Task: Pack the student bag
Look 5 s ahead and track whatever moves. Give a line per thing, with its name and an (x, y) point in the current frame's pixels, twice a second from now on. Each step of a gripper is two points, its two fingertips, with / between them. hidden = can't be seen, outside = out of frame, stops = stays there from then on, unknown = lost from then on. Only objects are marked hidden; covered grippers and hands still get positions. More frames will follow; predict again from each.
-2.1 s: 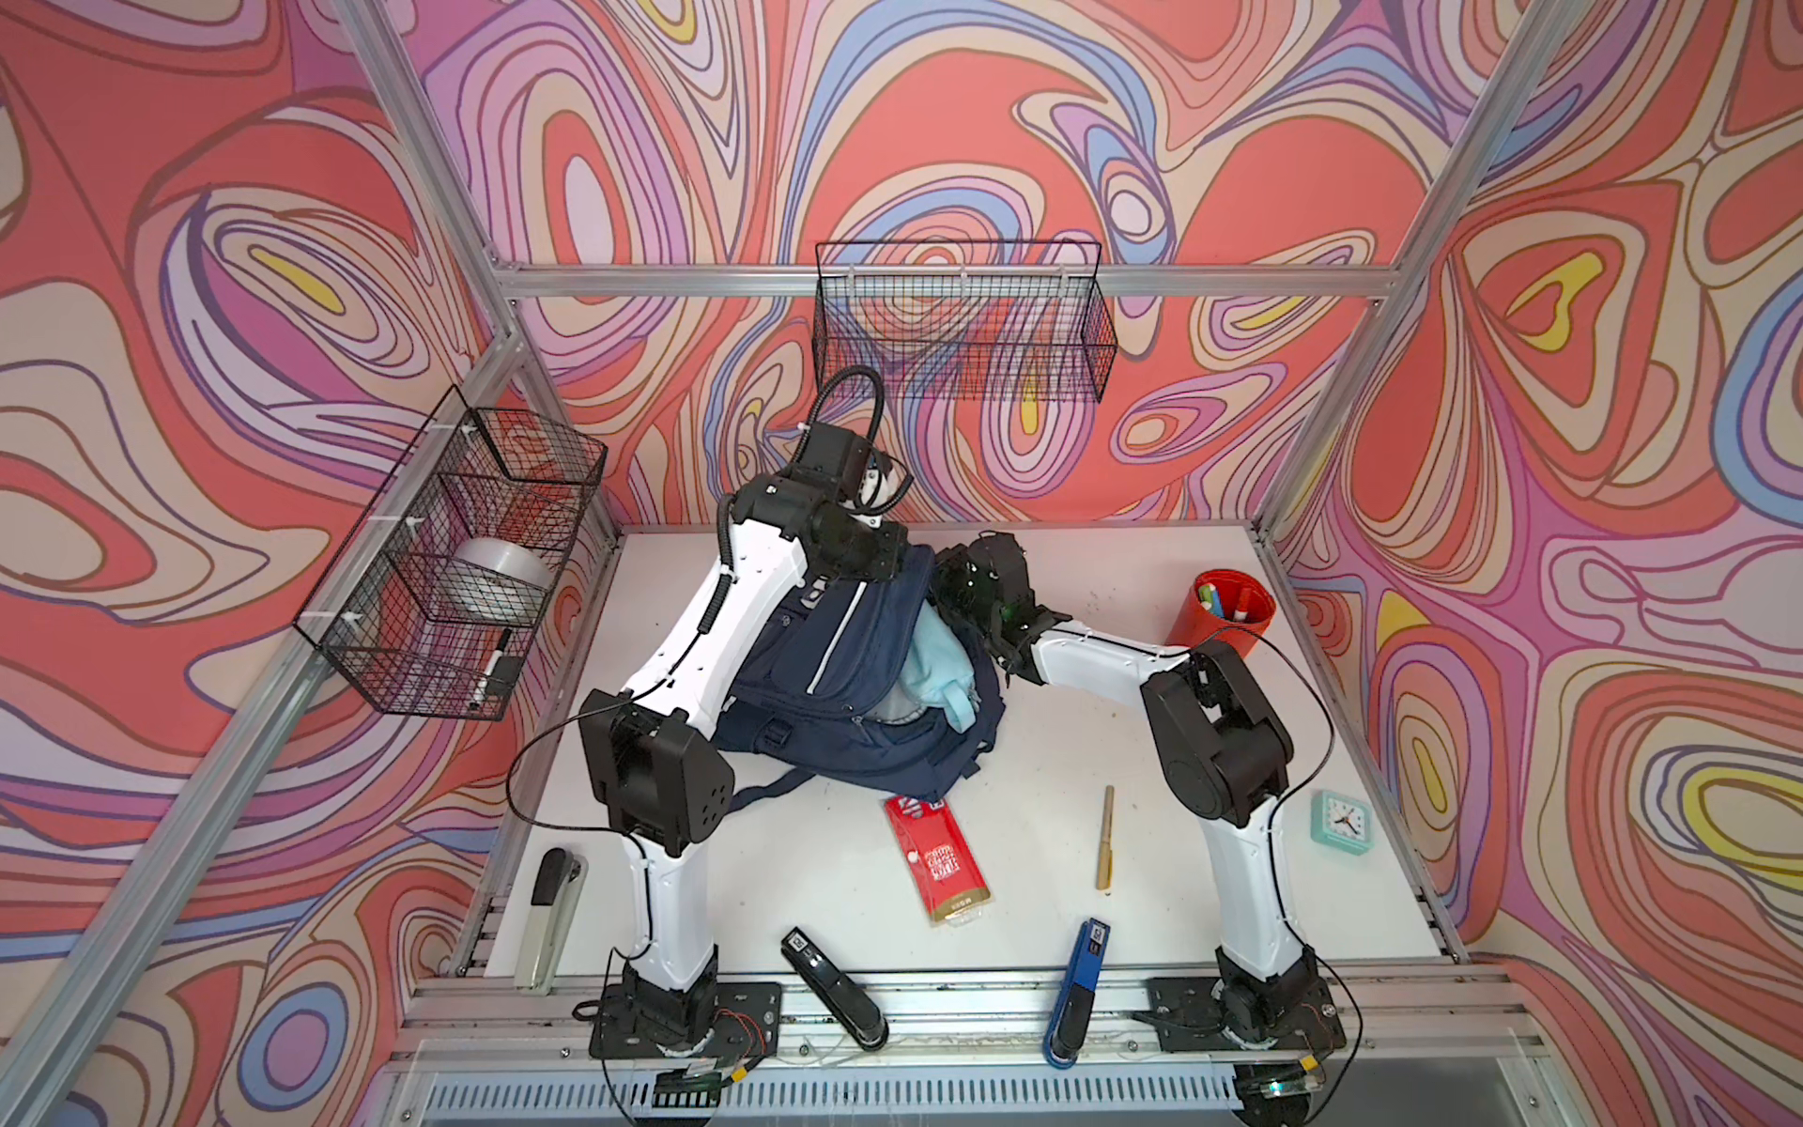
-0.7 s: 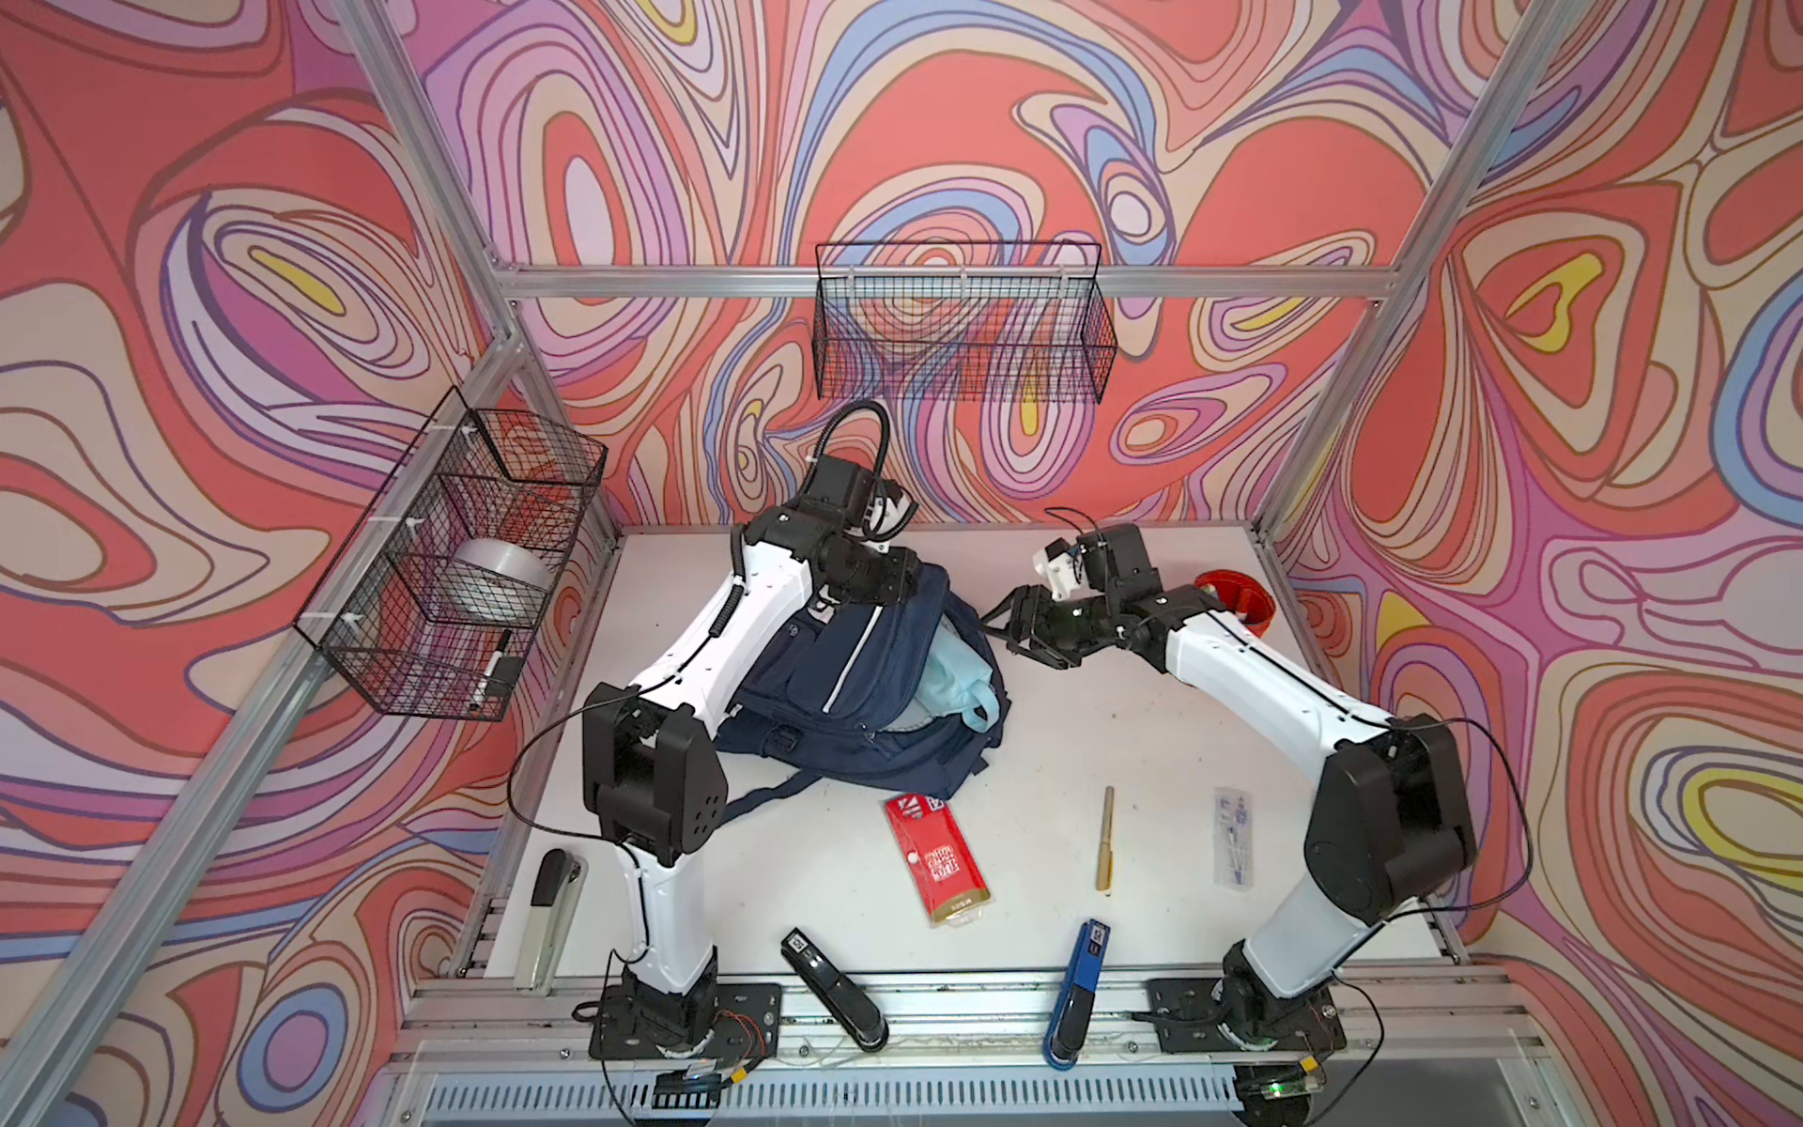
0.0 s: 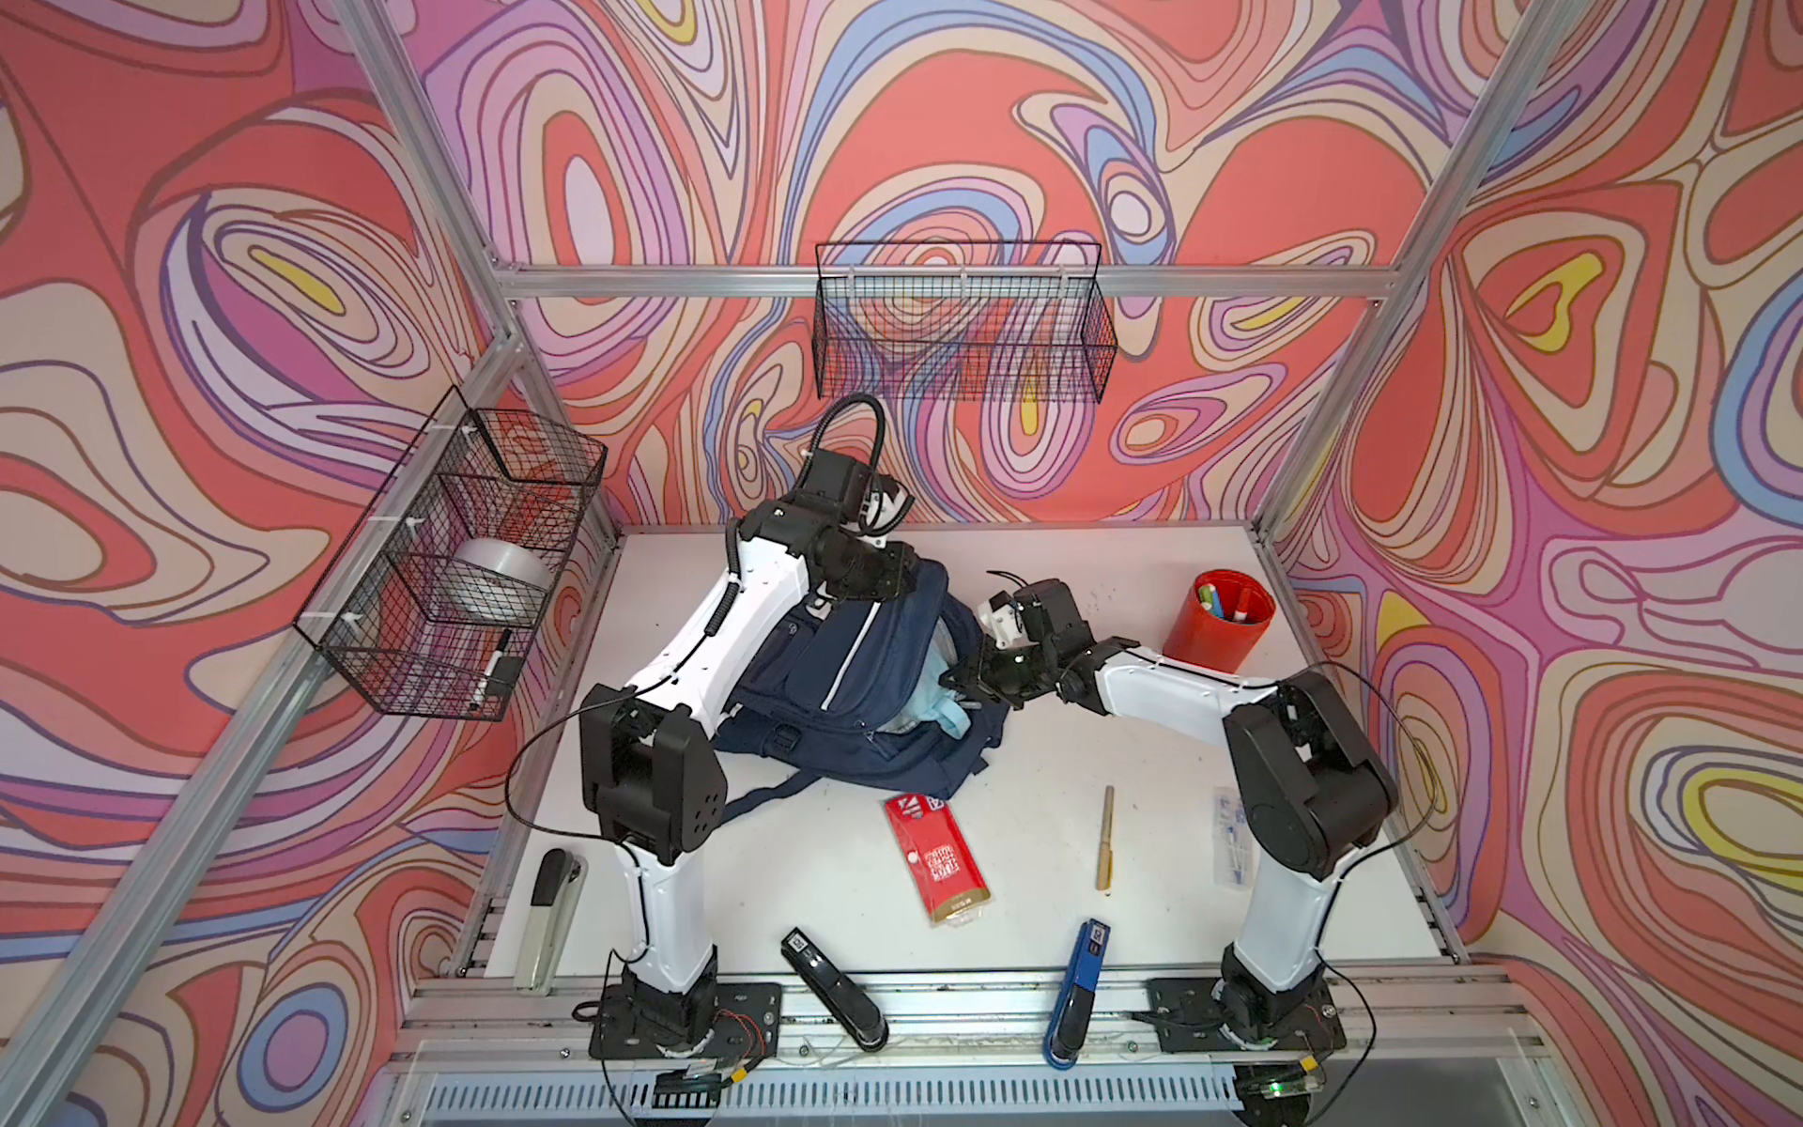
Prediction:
yellow-brown pen: (1104, 840) (1104, 840) (1104, 840) (1104, 840) (1104, 840) (1104, 840) (1104, 840) (1104, 840) (1104, 840) (1098, 842) (1067, 811)
right gripper: (944, 676)/(952, 690) (918, 645)/(924, 659) (897, 645)/(903, 659) (886, 645)/(892, 659) (908, 636)/(913, 653) (938, 624)/(941, 645) (1013, 685)/(1013, 712) (1065, 778)/(1065, 803) (1081, 811)/(1102, 822) (1078, 801)/(1094, 805) (1054, 770)/(1068, 773)

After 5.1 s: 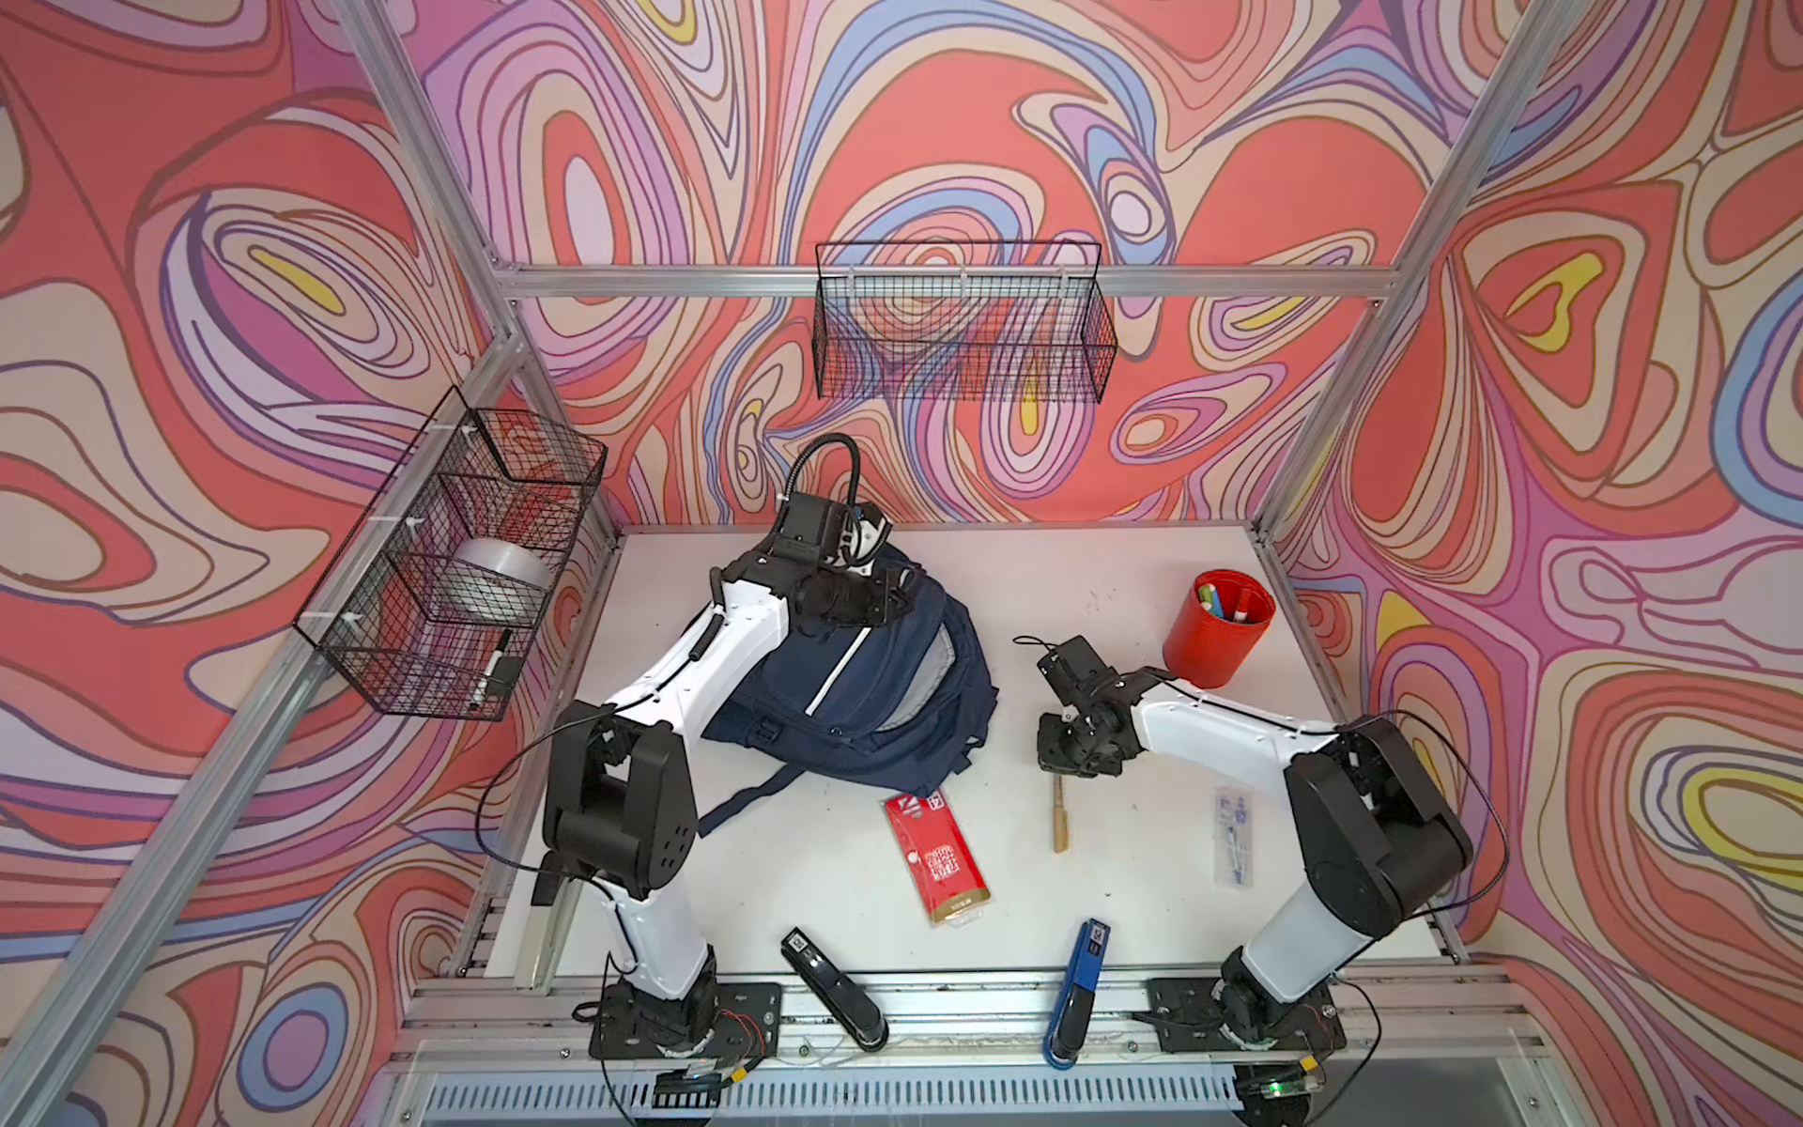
yellow-brown pen: (1059, 803) (966, 676) hidden hidden hidden hidden hidden hidden hidden hidden hidden
left gripper: (899, 594)/(893, 606) (896, 589)/(890, 600) (893, 578)/(887, 589) (893, 558)/(887, 569) (899, 544)/(893, 555) (900, 548)/(894, 560) (903, 557)/(897, 569) stops
right gripper: (1048, 764)/(1062, 766) (969, 634)/(980, 642) (935, 580)/(941, 592) (921, 637)/(927, 648) (907, 617)/(913, 631) (921, 619)/(926, 638) (960, 635)/(967, 655) (961, 678)/(970, 700) (890, 752)/(901, 772) stops

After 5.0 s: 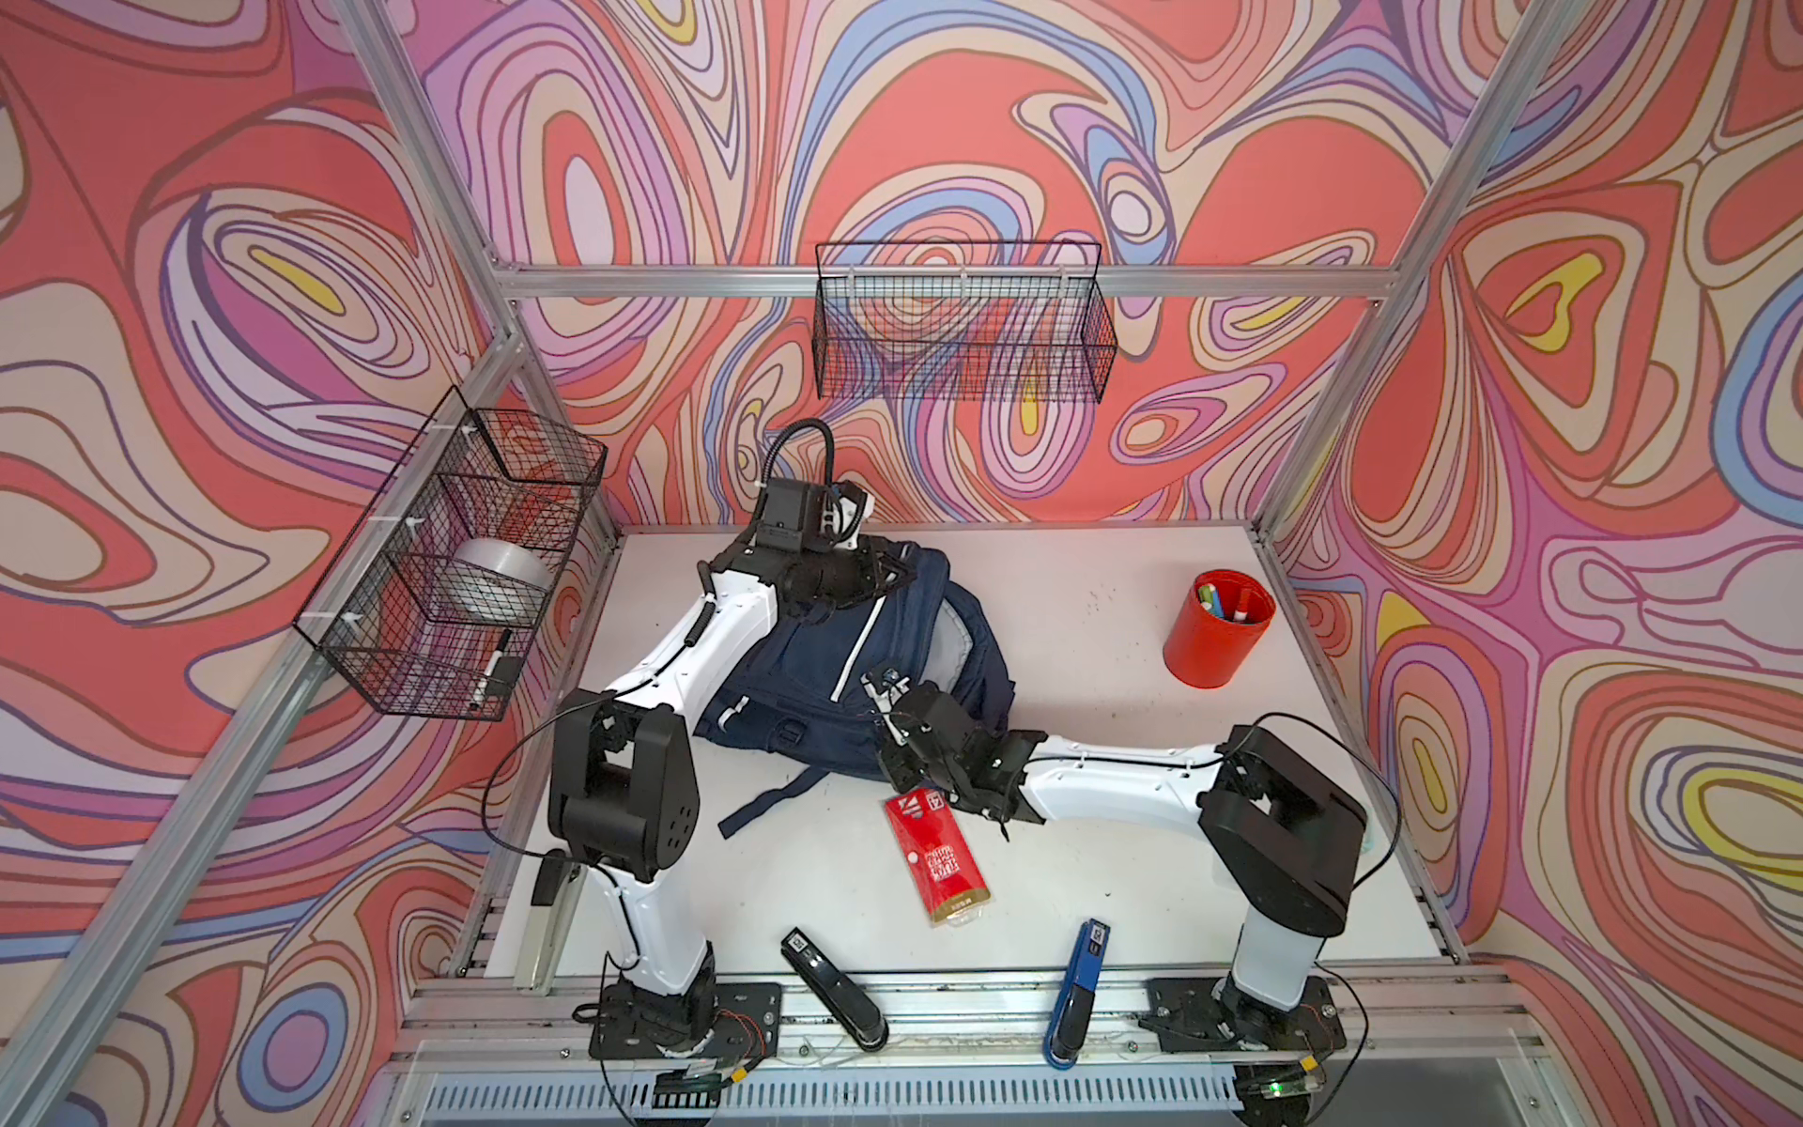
left gripper: (904, 563)/(899, 575) (904, 563)/(899, 575) (879, 541)/(882, 569) (821, 619)/(830, 649) (829, 688)/(837, 713) (854, 709)/(860, 722) (846, 713)/(851, 724) (831, 702)/(837, 713) (830, 683)/(836, 694) (817, 638)/(824, 658) (836, 629)/(845, 655)
right gripper: (885, 758)/(896, 769) (896, 758)/(904, 769) (896, 758)/(904, 769) (896, 758)/(904, 769) (895, 757)/(903, 768) (893, 755)/(902, 767) (940, 717)/(947, 728) (968, 669)/(974, 680) (976, 641)/(982, 652) (978, 654)/(983, 665) (969, 679)/(974, 690)

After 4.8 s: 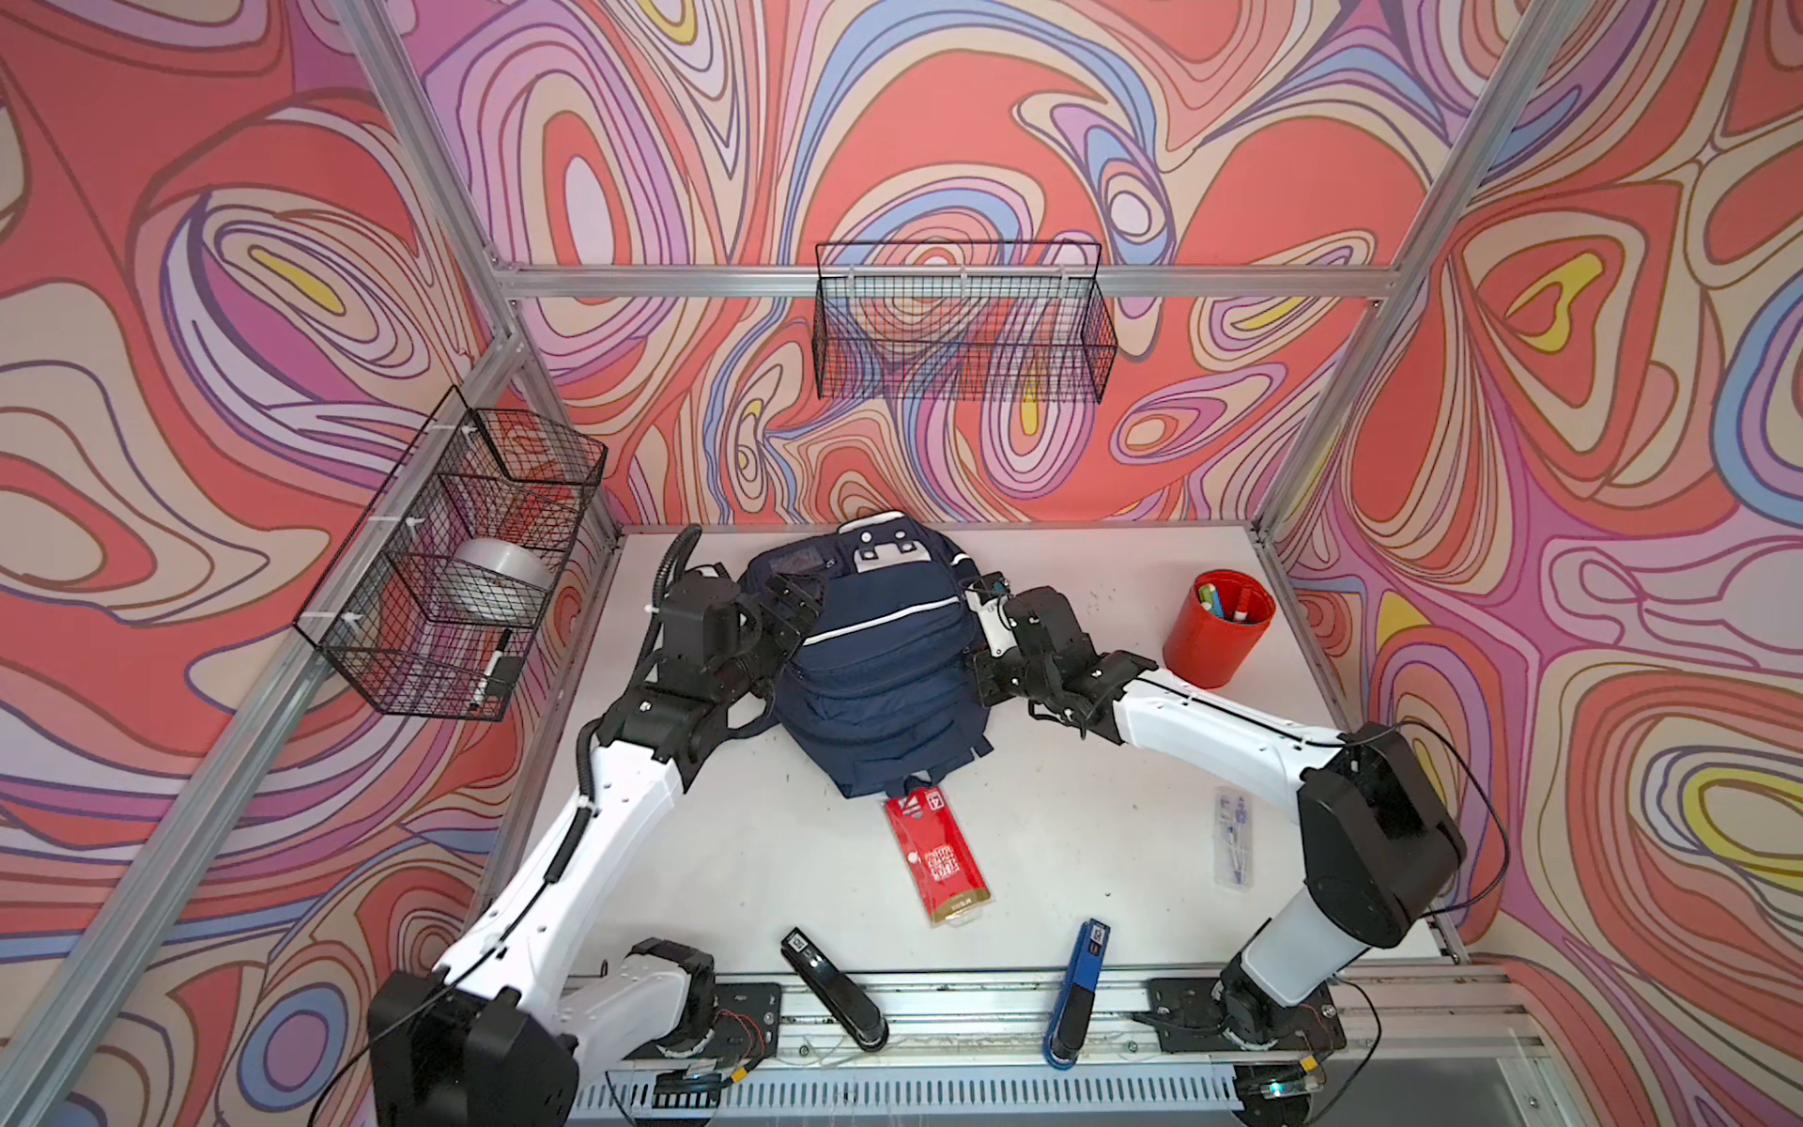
left gripper: (800, 600)/(808, 628) (890, 673)/(899, 696) (907, 687)/(913, 699) (875, 694)/(881, 705) (866, 687)/(871, 702) (872, 673)/(876, 693) (865, 609)/(873, 635) (913, 590)/(911, 620) (901, 655)/(887, 676) (899, 663)/(882, 683) (901, 678)/(889, 689)
right gripper: (972, 673)/(978, 685) (964, 687)/(969, 699) (955, 707)/(961, 718) (959, 673)/(965, 684) (964, 647)/(970, 659) (971, 627)/(976, 640) (971, 605)/(978, 623) (972, 637)/(989, 657) stops

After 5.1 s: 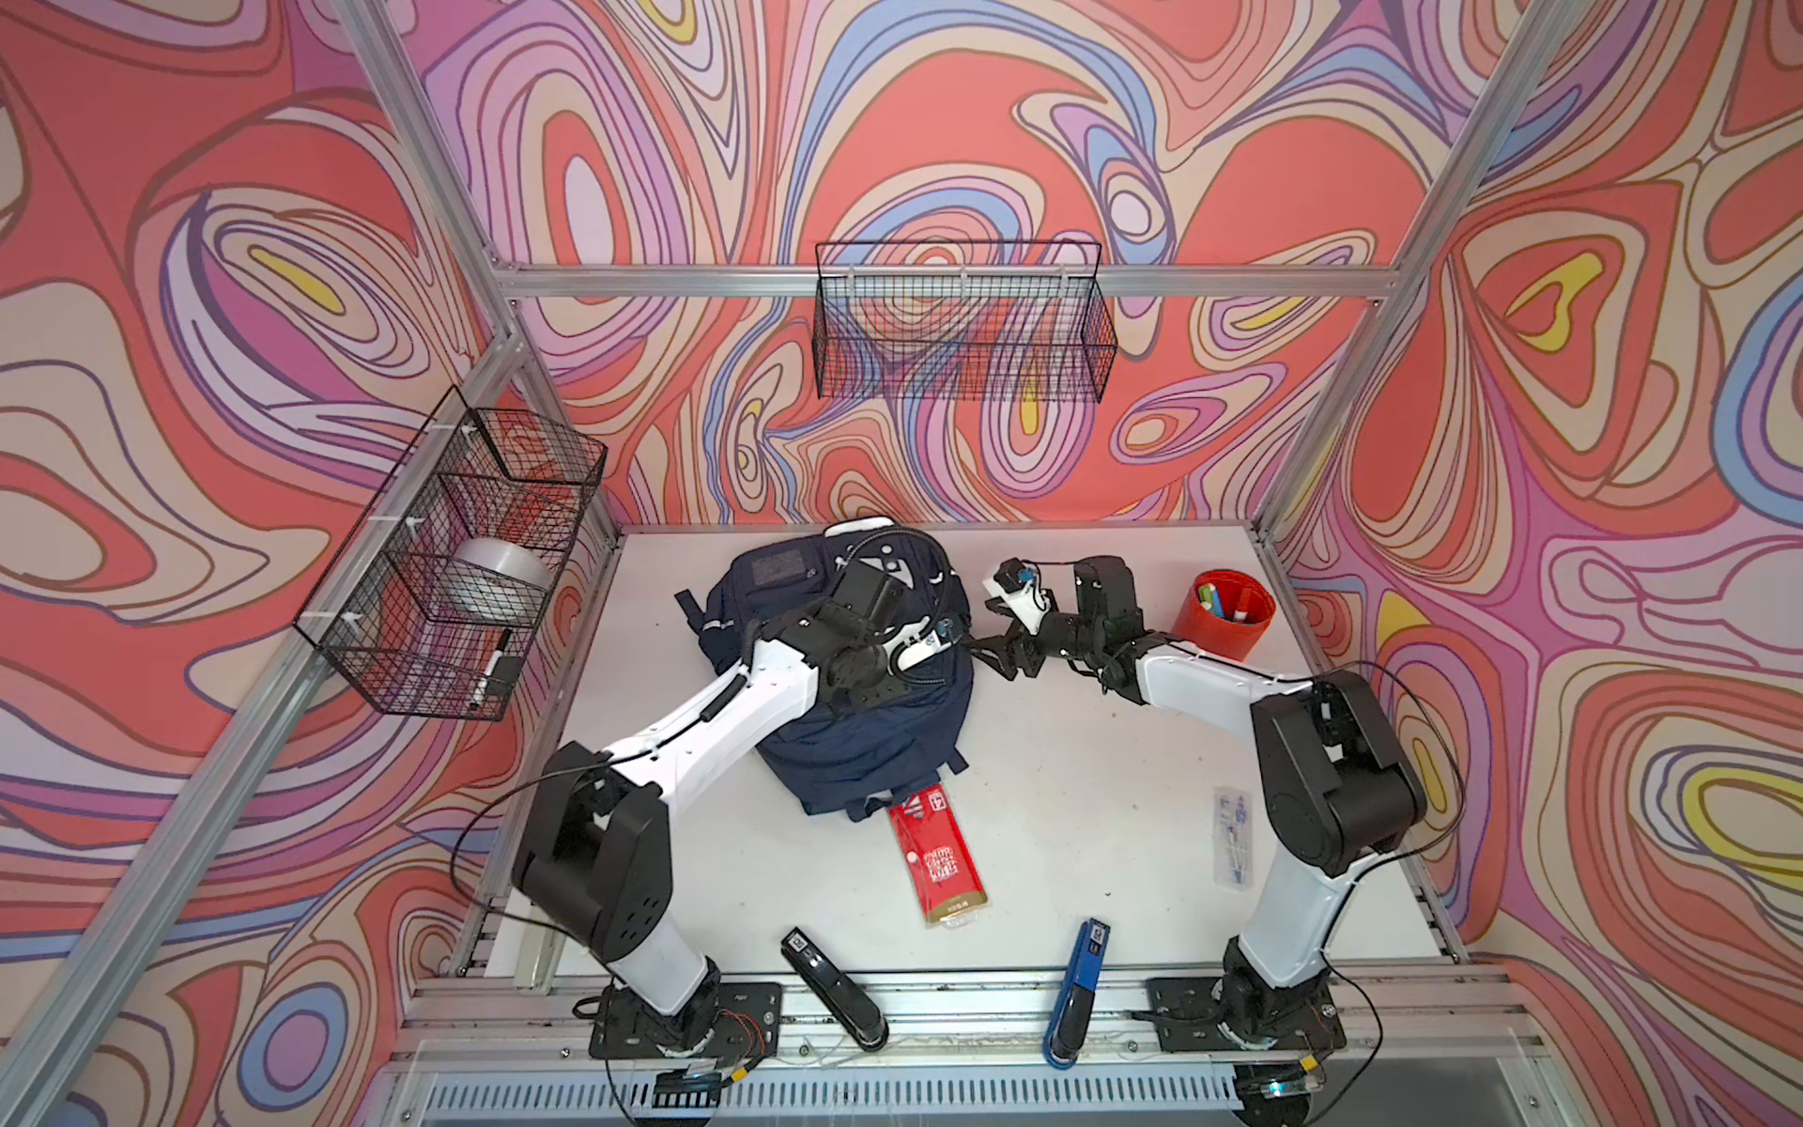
left gripper: (901, 682)/(890, 690) (867, 682)/(856, 690) (858, 682)/(847, 690) (856, 682)/(845, 690) (856, 682)/(845, 690) (856, 682)/(845, 690) (856, 682)/(845, 690) (862, 682)/(850, 690) (865, 679)/(853, 688) (862, 676)/(851, 685) (828, 652)/(823, 665)
right gripper: (969, 645)/(989, 665) (960, 638)/(979, 655) (942, 616)/(957, 635) (934, 611)/(948, 631) (939, 620)/(953, 638) (939, 621)/(953, 638) (933, 617)/(947, 634) (938, 620)/(949, 634) (938, 633)/(949, 644) (927, 654)/(938, 665) (920, 663)/(932, 674)

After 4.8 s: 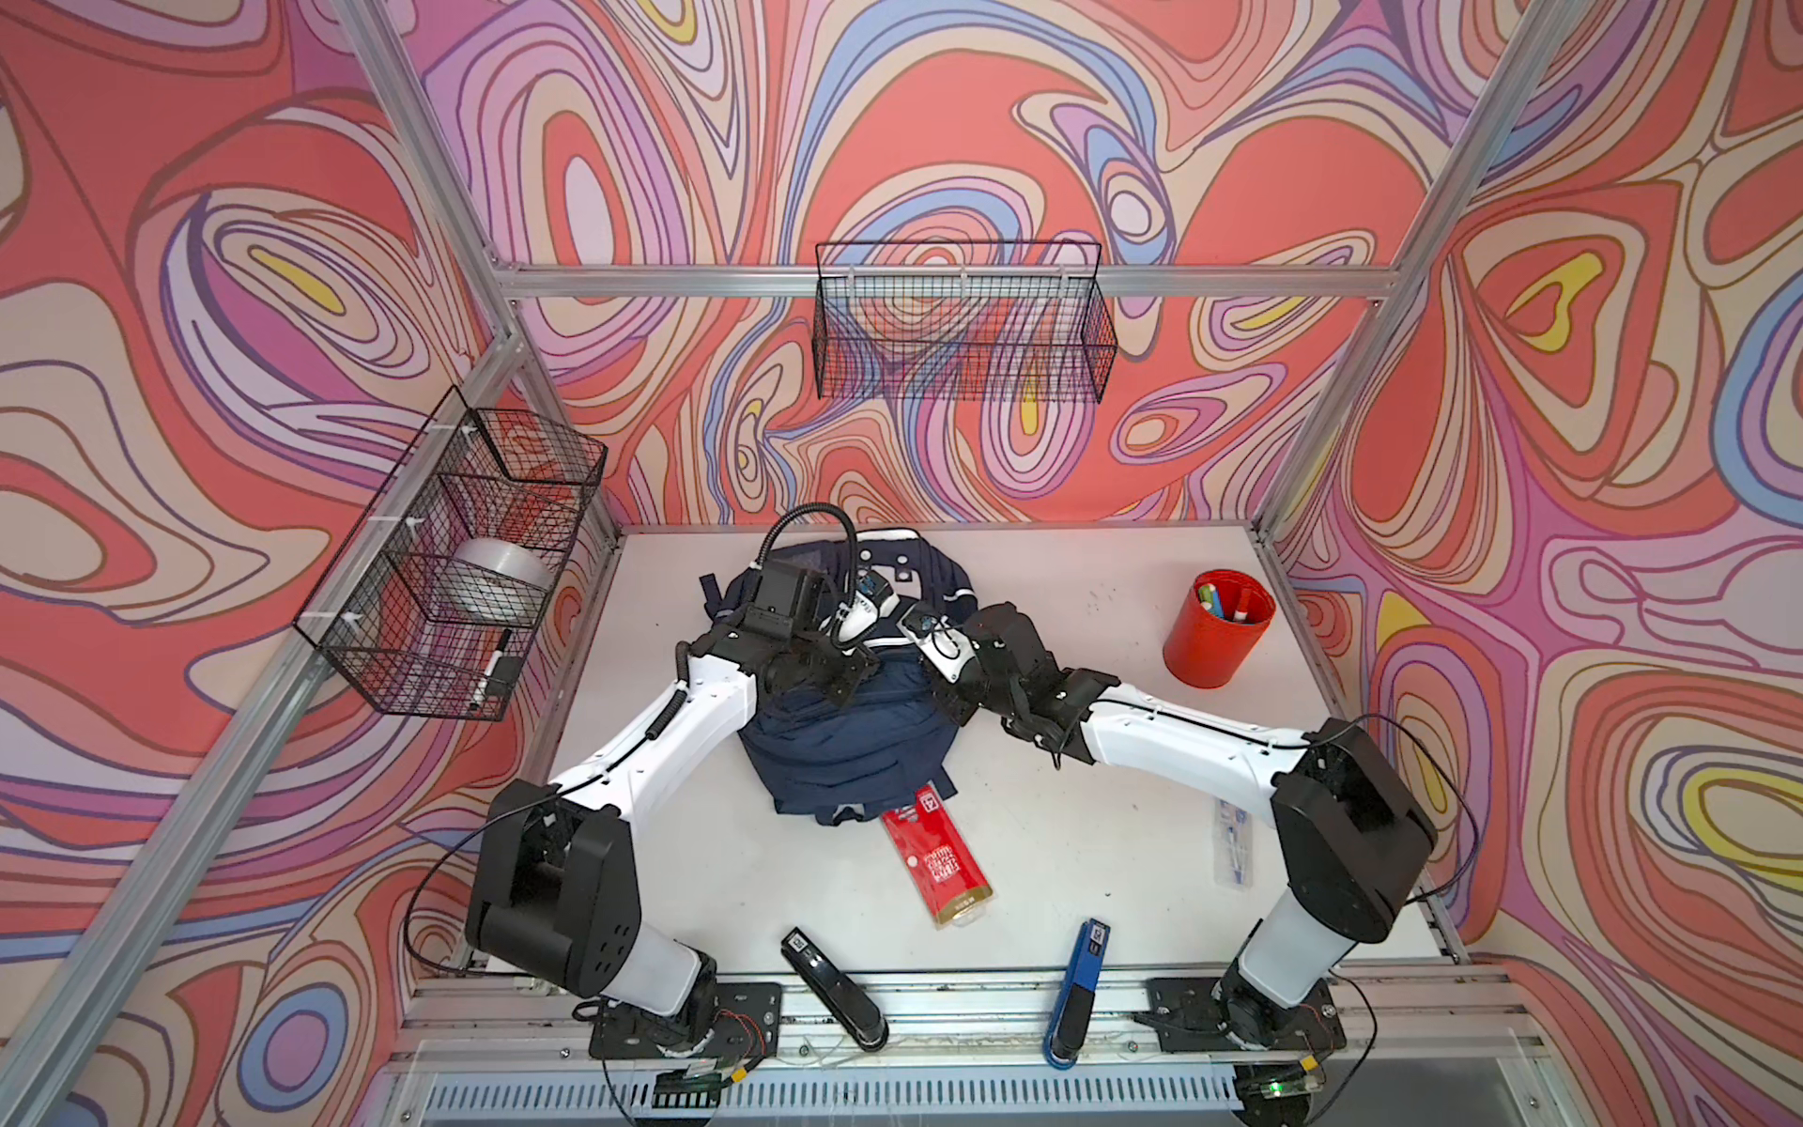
left gripper: (859, 676)/(848, 685) (792, 624)/(794, 642) (754, 630)/(759, 647) (749, 653)/(752, 665) (755, 659)/(757, 670) (755, 653)/(758, 664) (761, 599)/(768, 621) (844, 580)/(836, 602) (875, 588)/(859, 606) (868, 594)/(854, 609) (864, 598)/(853, 610)
right gripper: (921, 662)/(933, 673) (919, 664)/(931, 675) (920, 665)/(931, 676) (926, 665)/(938, 676) (927, 665)/(938, 676) (922, 669)/(934, 681) (942, 648)/(953, 659) (954, 635)/(965, 647) stops

